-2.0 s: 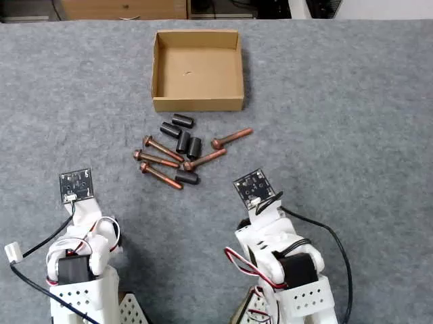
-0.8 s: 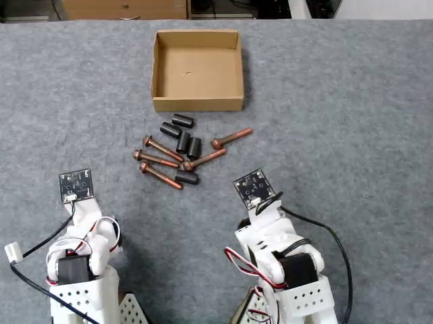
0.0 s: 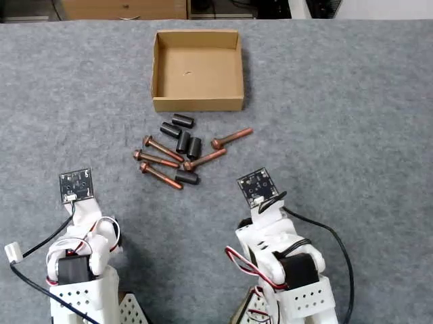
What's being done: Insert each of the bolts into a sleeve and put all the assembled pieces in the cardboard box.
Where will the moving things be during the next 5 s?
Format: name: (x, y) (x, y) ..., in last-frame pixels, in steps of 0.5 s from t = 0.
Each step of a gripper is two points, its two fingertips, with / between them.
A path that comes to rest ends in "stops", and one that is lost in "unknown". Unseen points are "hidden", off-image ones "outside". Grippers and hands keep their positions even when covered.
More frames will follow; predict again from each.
right gripper: (242, 223)/(249, 219) (240, 216)/(248, 211) (244, 194)/(253, 190) (221, 188)/(231, 182) (189, 176)/(201, 166) (164, 170)/(177, 157) (150, 173)/(166, 155) (181, 187)/(189, 166) (185, 187)/(192, 169) (186, 188)/(191, 174) (186, 189)/(191, 176)

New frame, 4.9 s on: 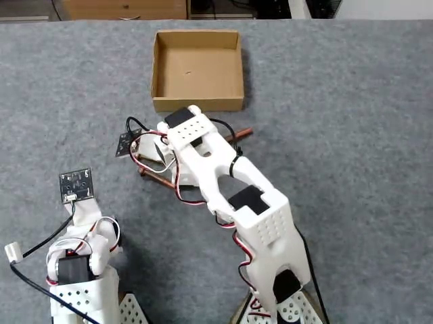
copper bolt: (160, 180) (158, 182) (158, 182) (158, 182) (158, 182) (158, 182) (156, 184) (154, 187) (145, 173) (119, 149) (107, 141)
black sleeve: (188, 182) (190, 186) hidden hidden hidden hidden hidden hidden hidden (248, 178) (237, 163)
left gripper: (103, 227)/(112, 223) (101, 222)/(110, 217) (80, 184)/(97, 181) (100, 183)/(119, 176) (123, 189)/(140, 181) (140, 194)/(152, 188) (142, 187)/(154, 180) (141, 187)/(151, 180) (132, 168)/(142, 162) (113, 133)/(122, 129) (95, 129)/(107, 124)
right gripper: (186, 188)/(191, 175) (188, 193)/(193, 180) (208, 162)/(214, 149) (246, 175)/(254, 164) (264, 183)/(275, 174) (257, 185)/(268, 176) (256, 187)/(267, 179) (256, 187)/(267, 179) (248, 190)/(259, 182) (241, 186)/(253, 178) (229, 169)/(245, 159)

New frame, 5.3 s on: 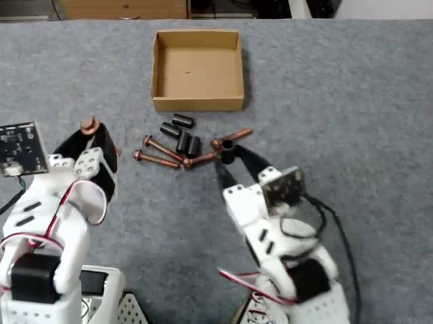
copper bolt: (102, 137) (161, 142) (184, 141) (190, 140) (190, 142) (189, 145) (190, 142) (191, 149) (192, 154) (191, 161) (202, 156)
black sleeve: (228, 152) (202, 156) (196, 161) (194, 164) (194, 164) (194, 165) (194, 164) (194, 165) (194, 164) (192, 166) (202, 156)
left gripper: (86, 129)/(99, 124) (146, 129)/(162, 128) (173, 126)/(188, 128) (181, 123)/(196, 127) (180, 127)/(195, 131) (180, 131)/(195, 135) (179, 127)/(195, 131) (180, 136)/(196, 139) (179, 144)/(204, 149) (177, 149)/(210, 158) (140, 149)/(176, 152)
right gripper: (218, 159)/(236, 148) (193, 166)/(210, 154) (187, 172)/(203, 158) (185, 175)/(201, 161) (185, 175)/(201, 161) (185, 176)/(201, 162) (185, 175)/(201, 161) (185, 175)/(201, 161) (185, 175)/(202, 161) (185, 176)/(201, 163) (194, 161)/(211, 151)

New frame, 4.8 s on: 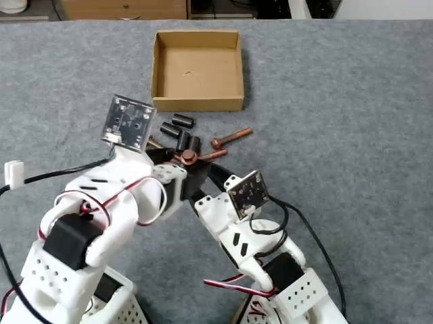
copper bolt: (190, 168) (219, 138) (204, 113) (188, 89) (173, 64) stops
black sleeve: (191, 169) (218, 136) hidden hidden hidden (215, 72) (218, 69) (222, 65) (226, 61) stops
copper bolt: hidden (156, 159) (156, 159) (156, 159) (156, 159) (156, 159) (156, 159) (156, 161) (152, 168) (136, 165) (107, 150)
left gripper: (175, 150)/(211, 163) (89, 148)/(124, 137) (87, 156)/(117, 146) (84, 164)/(110, 155) (82, 173)/(102, 165) (99, 165)/(129, 147) (130, 171)/(159, 139) (138, 174)/(157, 149) (139, 171)/(153, 157) (129, 161)/(139, 154) (103, 140)/(113, 136)
right gripper: (185, 178)/(200, 165) (207, 136)/(227, 132) (202, 109)/(224, 106) (198, 83)/(221, 79) (193, 56)/(218, 53) (216, 84)/(236, 83) (252, 133)/(268, 130) (254, 137)/(269, 135) (253, 136)/(269, 132) (236, 141)/(253, 136) (199, 147)/(218, 142)

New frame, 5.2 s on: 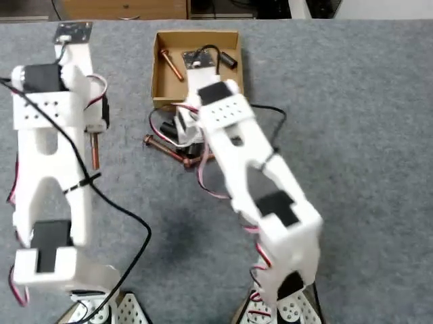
copper bolt: (94, 143) (89, 167) (90, 168) (90, 169) (90, 171) (90, 171) (90, 172) (89, 173) (89, 173) (89, 173) (85, 171)
left gripper: (90, 130)/(101, 128) (85, 153)/(97, 152) (85, 155)/(97, 154) (85, 157)/(97, 155) (85, 159)/(97, 157) (85, 159)/(97, 157) (85, 160)/(96, 158) (85, 161)/(96, 159) (85, 161)/(96, 159) (85, 161)/(96, 159) (79, 159)/(90, 156)
right gripper: (181, 148)/(202, 143) (170, 142)/(194, 138) (172, 142)/(194, 139) (173, 142)/(195, 139) (175, 142)/(196, 139) (173, 143)/(194, 140) (170, 145)/(191, 141) (168, 146)/(189, 142) (178, 145)/(193, 143) (177, 136)/(191, 134) (188, 127)/(203, 124)

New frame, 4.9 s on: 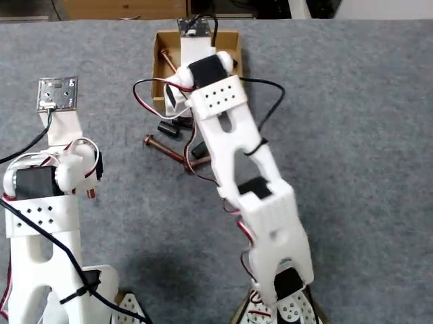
copper bolt: (89, 176) (70, 155) (81, 123) (140, 118) (184, 133) (192, 137) (197, 136) (195, 136) (193, 135) (191, 139) (195, 142)
black sleeve: hidden hidden (218, 150) (209, 163) (201, 168) (202, 161) stops
left gripper: (84, 163)/(95, 161) (58, 140)/(70, 134) (72, 113)/(87, 109) (130, 100)/(146, 101) (175, 114)/(192, 119) (183, 118)/(200, 125) (187, 118)/(204, 125) (185, 118)/(201, 124) (183, 117)/(199, 123) (181, 121)/(198, 127) (185, 124)/(201, 130)
right gripper: (183, 122)/(198, 119) (209, 148)/(225, 144) (208, 158)/(227, 147) (199, 170)/(217, 159) (192, 176)/(211, 163) (192, 174)/(211, 156) (193, 174)/(208, 156) stops

